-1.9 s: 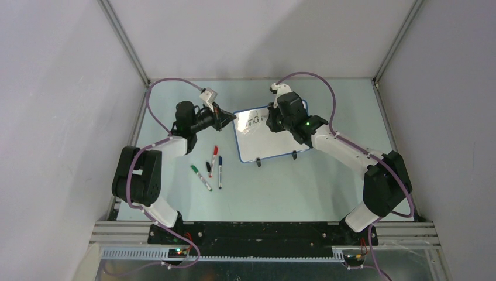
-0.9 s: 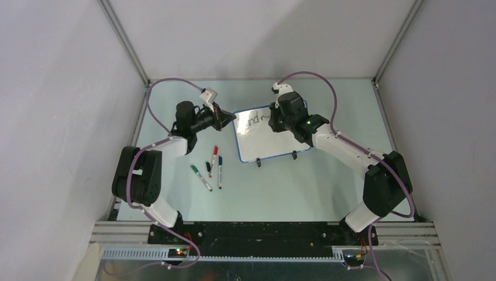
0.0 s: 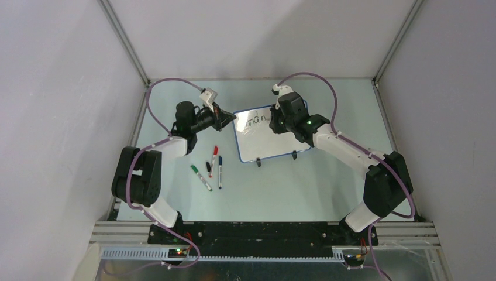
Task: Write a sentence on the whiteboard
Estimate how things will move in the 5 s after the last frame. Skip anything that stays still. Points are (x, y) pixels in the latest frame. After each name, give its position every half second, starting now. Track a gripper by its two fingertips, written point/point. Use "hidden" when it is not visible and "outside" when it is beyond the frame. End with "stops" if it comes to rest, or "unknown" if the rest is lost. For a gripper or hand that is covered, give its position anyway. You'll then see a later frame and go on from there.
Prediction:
black marker with white barrel: (272, 123) (274, 120) (275, 120) (278, 117) (278, 117) (277, 117) (276, 119) (276, 121) (279, 120) (281, 116) (282, 115)
robot's right gripper: (272, 125)/(273, 124) (273, 121)/(274, 121) (274, 120)/(275, 120) (277, 118)/(278, 118) (278, 116)/(279, 116) (276, 117)/(277, 117) (274, 120)/(275, 119) (276, 122)/(277, 122) (278, 121)/(279, 121) (280, 116)/(281, 116) (281, 116)/(282, 116)

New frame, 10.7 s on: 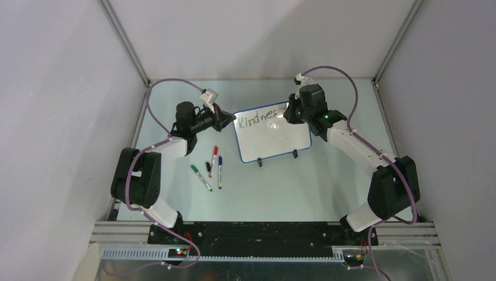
black marker with white barrel: (287, 113) (285, 113) (286, 116) (288, 117) (287, 118) (285, 119) (286, 121) (288, 131) (288, 132) (291, 129) (288, 132)
robot's left gripper: (235, 117)/(235, 117) (235, 117)/(235, 117) (235, 117)/(235, 117) (235, 117)/(235, 117) (235, 117)/(235, 117) (235, 117)/(236, 117) (225, 123)/(236, 129) (202, 125)/(220, 130) (199, 124)/(216, 125) (207, 122)/(222, 126) (220, 120)/(230, 123)
robot's right gripper: (286, 114)/(287, 114) (284, 115)/(285, 115) (286, 119)/(287, 119) (287, 119)/(288, 119) (285, 120)/(286, 120) (283, 121)/(284, 121) (285, 123)/(286, 123) (286, 138)/(288, 138) (288, 133)/(289, 132) (291, 131)/(292, 130) (286, 131)/(287, 131)

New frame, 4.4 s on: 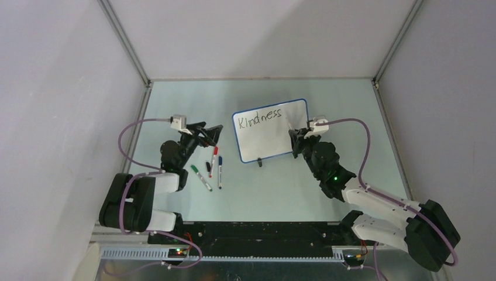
black marker with white barrel: (291, 129) (288, 132) (277, 120) (266, 111) (262, 122) (258, 131) (259, 130) (258, 132) (253, 140) stops
robot's left gripper: (205, 122)/(221, 125) (219, 121)/(229, 124) (222, 121)/(230, 123) (226, 118)/(233, 121) (233, 115)/(235, 117) (236, 117)/(238, 118) (238, 119)/(238, 119) stops
robot's right gripper: (291, 130)/(293, 129) (287, 131)/(288, 130) (285, 127)/(286, 127) (260, 95)/(261, 95) (267, 119)/(268, 119) (258, 131)/(259, 131) (260, 130)/(261, 130) (256, 134)/(257, 133) (253, 142)/(254, 141) stops

